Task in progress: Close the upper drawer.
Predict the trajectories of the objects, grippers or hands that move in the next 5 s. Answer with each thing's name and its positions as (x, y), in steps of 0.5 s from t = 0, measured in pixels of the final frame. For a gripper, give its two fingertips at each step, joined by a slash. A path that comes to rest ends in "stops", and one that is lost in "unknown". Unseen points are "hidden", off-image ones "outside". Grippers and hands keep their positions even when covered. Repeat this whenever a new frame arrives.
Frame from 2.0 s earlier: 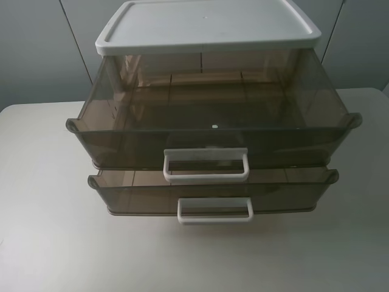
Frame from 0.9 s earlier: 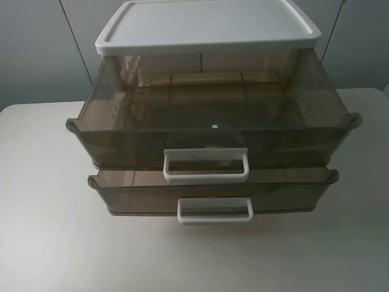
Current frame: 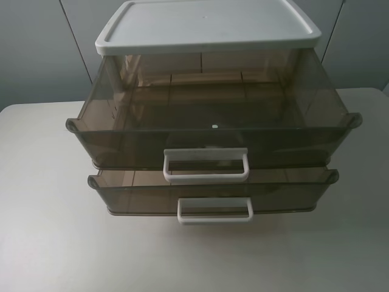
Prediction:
translucent brown drawer with white handle: (211, 113) (211, 113) (211, 113) (211, 113) (211, 113) (212, 108) (212, 103) (210, 93) (208, 84) (208, 77) (207, 76)
black robot gripper: outside (276, 88)/(265, 75) (254, 132)/(246, 120) (231, 176)/(227, 165) (224, 189)/(221, 179) (221, 179)/(219, 170) (217, 170)/(216, 161) (212, 147)/(211, 139) (208, 123)/(207, 114) (207, 104)/(206, 95) (202, 98)/(201, 90)

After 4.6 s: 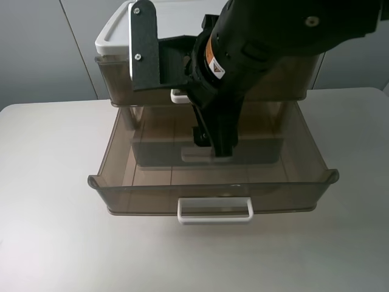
black robot gripper: (207, 102)/(205, 93) (202, 98)/(201, 89) (197, 94)/(196, 85) (196, 95)/(195, 86) (198, 102)/(198, 93) (199, 118)/(199, 108) (194, 131)/(193, 122) (186, 123)/(186, 115) (177, 120)/(177, 111) (177, 115)/(169, 103) outside

